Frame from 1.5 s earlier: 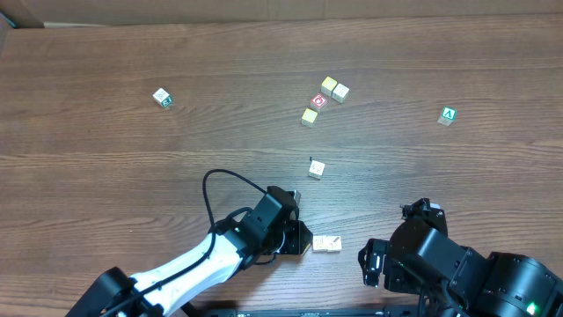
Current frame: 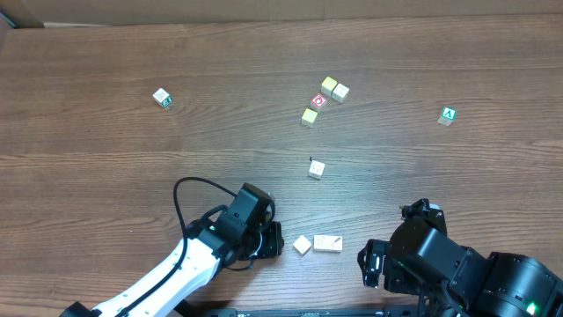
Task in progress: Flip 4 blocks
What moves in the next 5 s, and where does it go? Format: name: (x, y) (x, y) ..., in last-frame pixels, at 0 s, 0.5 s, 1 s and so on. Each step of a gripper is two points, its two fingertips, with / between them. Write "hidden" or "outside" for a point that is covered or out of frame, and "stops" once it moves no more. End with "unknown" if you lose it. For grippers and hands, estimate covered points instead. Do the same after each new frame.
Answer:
robot's left gripper: (280, 244)/(280, 244) (289, 251)/(289, 251) (294, 247)/(294, 247) (294, 241)/(294, 241) (294, 238)/(294, 238) (296, 237)/(296, 237) (295, 237)/(295, 237) (283, 216)/(294, 214) (299, 161)/(314, 161) (308, 160)/(322, 161) (313, 167)/(324, 169)

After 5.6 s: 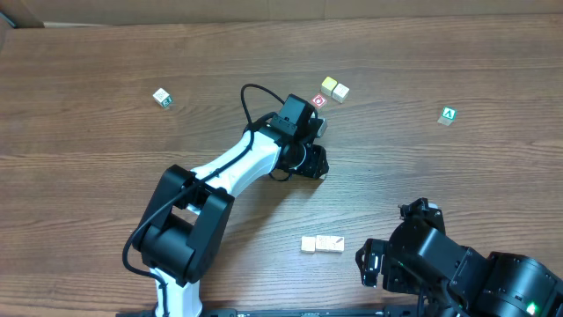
robot's left gripper: (311, 166)/(325, 168) (312, 166)/(326, 170) (314, 168)/(328, 173) (313, 159)/(329, 166) (317, 161)/(328, 166) (316, 156)/(328, 162) (320, 159)/(323, 161) (298, 164)/(301, 164) (270, 183)/(273, 183) (273, 236)/(275, 236) (279, 238)/(282, 238)

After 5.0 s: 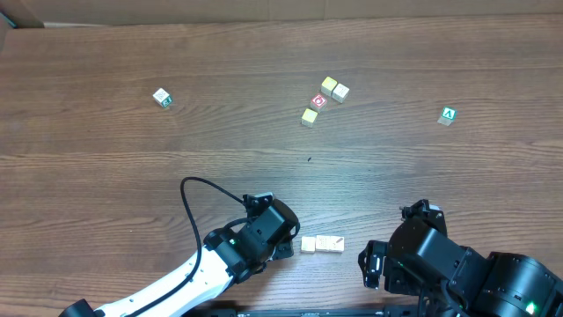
robot's left gripper: (279, 238)/(282, 238) (285, 246)/(287, 246) (288, 250)/(291, 250) (287, 250)/(292, 250) (286, 250)/(294, 250) (286, 249)/(297, 248) (288, 246)/(299, 245) (288, 241)/(300, 239) (276, 240)/(276, 240) (287, 263)/(287, 263) (289, 262)/(290, 262)

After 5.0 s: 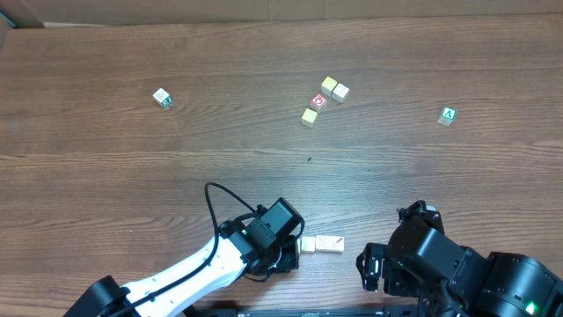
robot's left gripper: (289, 262)/(290, 262) (293, 259)/(293, 259) (294, 258)/(294, 258) (295, 256)/(295, 256) (297, 262)/(297, 262) (300, 261)/(300, 261) (304, 262)/(304, 262) (307, 262)/(307, 262) stops

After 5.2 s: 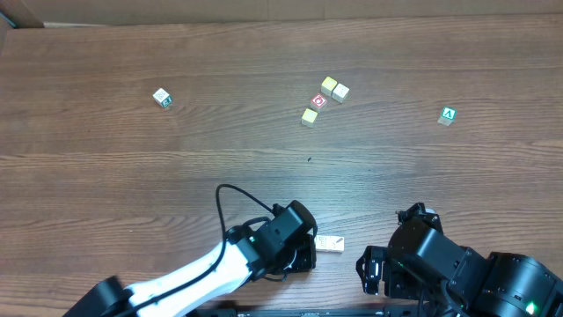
wooden block with hammer picture: (337, 244) (337, 244) (337, 244) (337, 244) (338, 245) (339, 245) (342, 245) (349, 244) stops
wooden block with line drawing: (323, 244) (323, 244) (323, 244) (323, 244) (324, 243) (324, 243) (327, 242) (334, 241) stops
pale wooden block: (309, 242) (309, 242) (309, 242) (309, 242) (309, 242) (310, 242) (313, 242) (320, 240) stops
white picture block: hidden hidden (295, 241) (295, 241) (296, 241) (296, 241) (300, 241) (307, 240) stops
robot's left gripper: (312, 260)/(312, 260) (301, 255)/(301, 255) (272, 236)/(272, 236) (278, 246)/(279, 246) (284, 242)/(285, 242) (280, 244)/(280, 244) (269, 251)/(276, 250) (255, 250)/(295, 246) (264, 249)/(264, 249) (262, 248)/(262, 248) (266, 244)/(266, 244)
robot's right gripper: (359, 267)/(409, 272) (359, 267)/(409, 272) (359, 267)/(409, 272) (359, 266)/(408, 271) (359, 266)/(408, 271) (362, 266)/(412, 272) (353, 262)/(398, 275) (371, 255)/(371, 255) (381, 240)/(381, 240) (381, 243)/(382, 243) (367, 247)/(367, 248)

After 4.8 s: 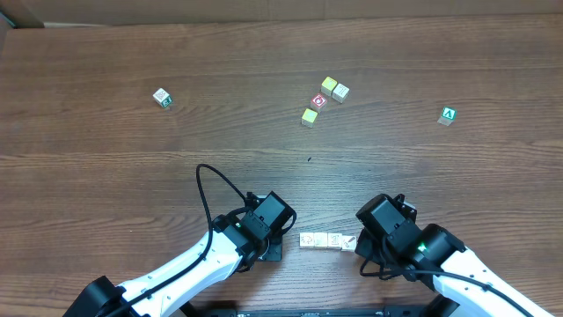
wooden block with hammer picture: (349, 244) (349, 243) (348, 243) (347, 244) (345, 246) (342, 248) stops
robot's left gripper: (265, 245)/(266, 245) (268, 242)/(268, 242) (271, 238)/(271, 238) (277, 236)/(278, 236) (283, 241)/(283, 241) (284, 241)/(284, 241) (289, 227)/(289, 227) (294, 227)/(294, 227) (295, 227)/(295, 227) (290, 224)/(290, 224) (270, 230)/(270, 230)
robot's right gripper: (369, 245)/(369, 245) (363, 246)/(363, 246) (360, 243)/(360, 243) (359, 242)/(359, 242) (355, 247)/(355, 247) (351, 251)/(351, 251) (350, 253)/(350, 253) (351, 253)/(351, 253) (350, 254)/(350, 254) (348, 255)/(348, 255) (355, 255)/(355, 255)

